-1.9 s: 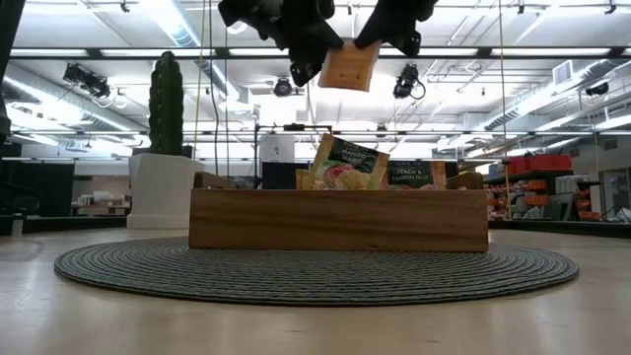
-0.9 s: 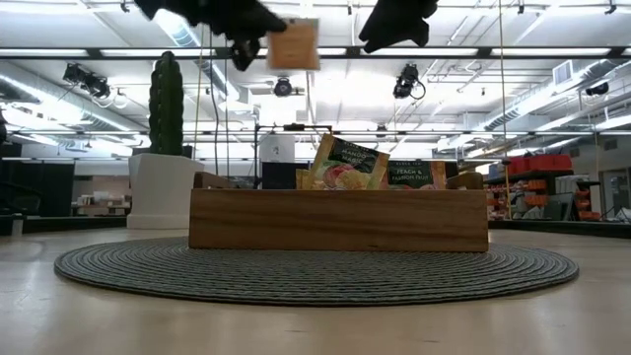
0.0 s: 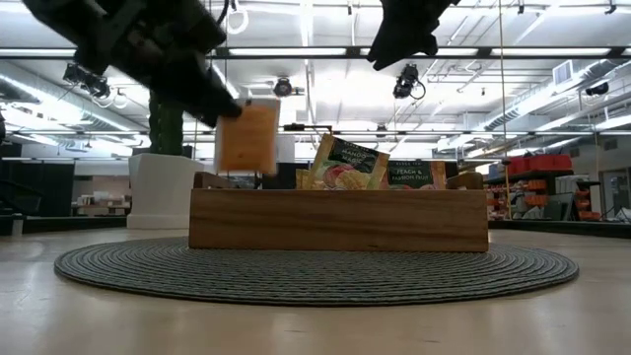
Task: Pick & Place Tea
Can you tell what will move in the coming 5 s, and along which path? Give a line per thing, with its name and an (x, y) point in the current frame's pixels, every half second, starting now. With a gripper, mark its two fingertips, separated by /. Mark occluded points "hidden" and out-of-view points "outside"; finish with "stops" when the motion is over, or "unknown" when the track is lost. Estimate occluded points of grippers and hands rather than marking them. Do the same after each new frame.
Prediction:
orange and white tea packet: (247, 137) (253, 169) (256, 189) (255, 194) stops
robot's left gripper: (240, 112)/(240, 112) (243, 146)/(243, 145) (249, 166)/(249, 166) (253, 165)/(247, 161) (249, 132)/(251, 122) (219, 163)/(222, 160) (228, 198)/(222, 202) (245, 214)/(239, 223) (252, 226)/(249, 232) (241, 229)/(241, 229) (246, 179)/(246, 179)
robot's right gripper: (368, 60)/(374, 68) (370, 63)/(377, 71) (372, 65)/(378, 72) (374, 67)/(380, 73) (375, 68)/(381, 74) (376, 70)/(382, 76) (384, 96)/(391, 101) (380, 95)/(387, 101) (379, 93)/(386, 100) (369, 85)/(377, 93) (359, 76)/(367, 85)

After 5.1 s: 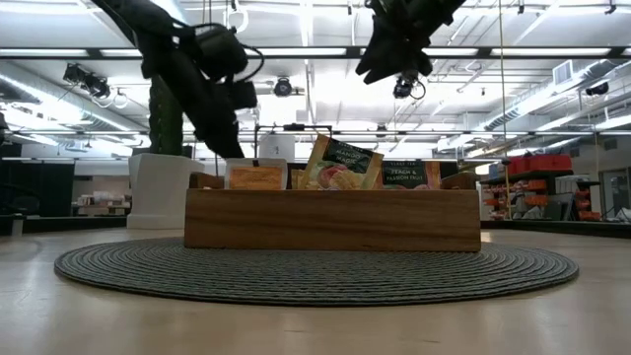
orange and white tea packet: hidden hidden hidden (266, 27) (264, 22) (268, 24) (282, 37) (282, 36) (281, 48) (279, 50) (261, 56)
robot's left gripper: (246, 170)/(246, 170) (255, 117)/(255, 117) (249, 43)/(249, 43) outside outside outside outside (250, 27)/outside (266, 42)/(261, 14) (272, 40)/(271, 32) (258, 40)/(258, 39)
robot's right gripper: (357, 74)/(365, 82) (338, 68)/(345, 78) (322, 55)/(327, 66) (298, 11)/(302, 24) (283, 20)/(292, 42) (271, 10)/(275, 24) (289, 32)/(289, 32) (293, 36)/(293, 36) (293, 45)/(293, 45) (291, 55)/(291, 55) (327, 60)/(330, 68)

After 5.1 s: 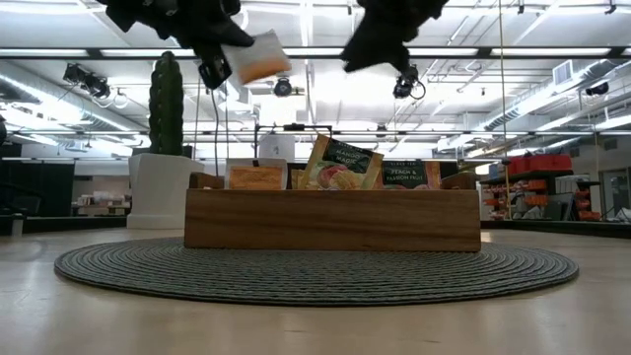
orange and white tea packet: (256, 57) (241, 104) (247, 144) (251, 171) (252, 192) (252, 205) stops
robot's left gripper: (251, 44)/(251, 44) (236, 77)/(236, 77) (247, 117)/(247, 117) (247, 158)/(247, 158) (251, 163)/(251, 163) (253, 165)/(248, 160) (258, 119)/(256, 112) (258, 146)/(258, 144) (275, 196)/(272, 202) (276, 220)/(271, 225) (274, 224)/(271, 227)
robot's right gripper: (338, 58)/(341, 68) (365, 90)/(372, 98) (365, 92)/(372, 100) (365, 93)/(373, 100) (366, 93)/(373, 100) (365, 93)/(373, 100) (365, 93)/(372, 100) (365, 92)/(373, 100) (359, 83)/(368, 93) stops

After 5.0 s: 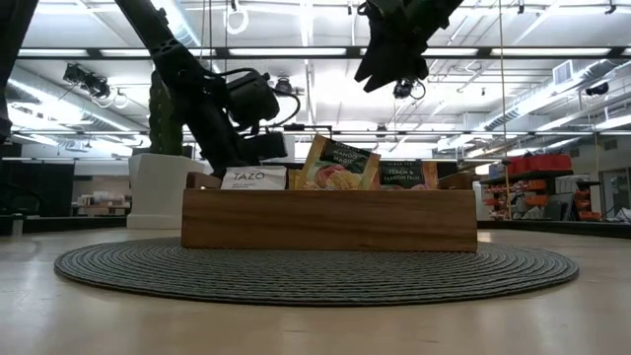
orange and white tea packet: hidden hidden hidden (300, 145) (300, 48) (296, 14) (307, 1) hidden (313, 26) (309, 39) (301, 47)
robot's left gripper: (274, 224)/(271, 227) (272, 228)/(271, 229) (269, 217)/(269, 217) (299, 121)/(299, 121) (287, 20)/(287, 20) outside outside outside outside (301, 35)/(299, 10) (302, 25)/(302, 22)
robot's right gripper: (356, 80)/(364, 90) (355, 80)/(364, 90) (355, 80)/(364, 90) (355, 78)/(363, 88) (344, 60)/(350, 69) (322, 27)/(328, 39) outside outside (323, 25)/(323, 25) (317, 38)/(317, 38) (320, 44)/(320, 44)

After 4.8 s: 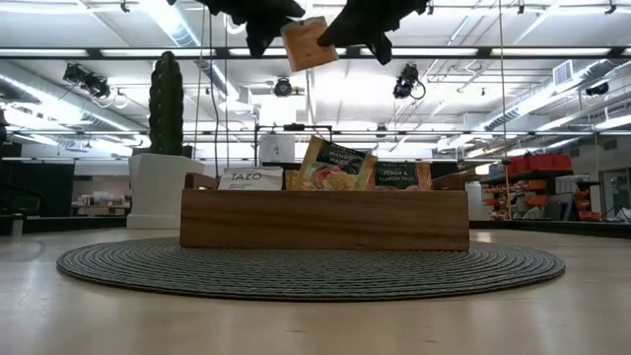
orange and white tea packet: (310, 43) (288, 53) (267, 62) (258, 93) (252, 129) (244, 169) (245, 195) (245, 205) stops
robot's left gripper: (303, 31)/(301, 14) (295, 27)/(295, 27) (266, 30)/(266, 30) (251, 98)/(251, 98) (247, 97)/(247, 97) (248, 133)/(248, 133) (248, 162)/(248, 162) (244, 162)/(242, 154) (252, 107)/(255, 95) (248, 99)/(251, 86) (247, 99)/(251, 87)
robot's right gripper: (319, 43)/(319, 43) (321, 43)/(322, 46) (342, 63)/(349, 72) (346, 75)/(355, 82) (355, 89)/(365, 93) (357, 91)/(368, 95) (358, 92)/(369, 97) (358, 93)/(368, 98) (361, 146)/(360, 148) (365, 214)/(357, 208) (372, 231)/(364, 225)

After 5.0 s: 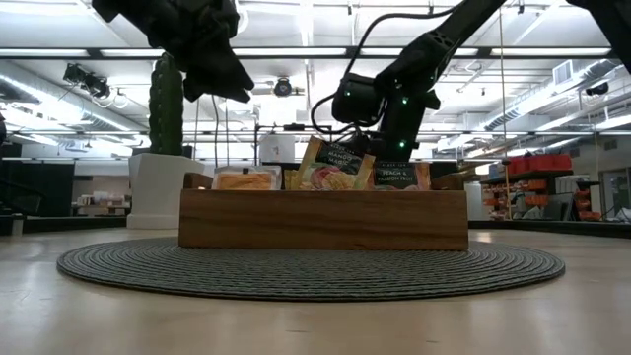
orange and white tea packet: hidden hidden hidden hidden hidden (312, 72) (299, 66) (301, 69) (301, 68) (291, 57) (282, 45)
robot's left gripper: (247, 99)/(251, 87) (247, 100)/(251, 88) (247, 100)/(251, 88) (248, 99)/(252, 86) (275, 61)/(277, 49) (279, 55)/(281, 45) (283, 42)/(280, 32) (276, 48)/(271, 38) (276, 49)/(271, 40) (281, 47)/(278, 41) (277, 33)/(277, 33)
robot's right gripper: (372, 231)/(364, 225) (372, 236)/(365, 230) (364, 233)/(363, 232) (368, 192)/(368, 192) (352, 115)/(352, 115) (334, 39)/(334, 39) (321, 43)/(321, 43) (323, 47)/(323, 47) (313, 37)/(313, 37) (307, 35)/(307, 35) (312, 24)/(313, 30)

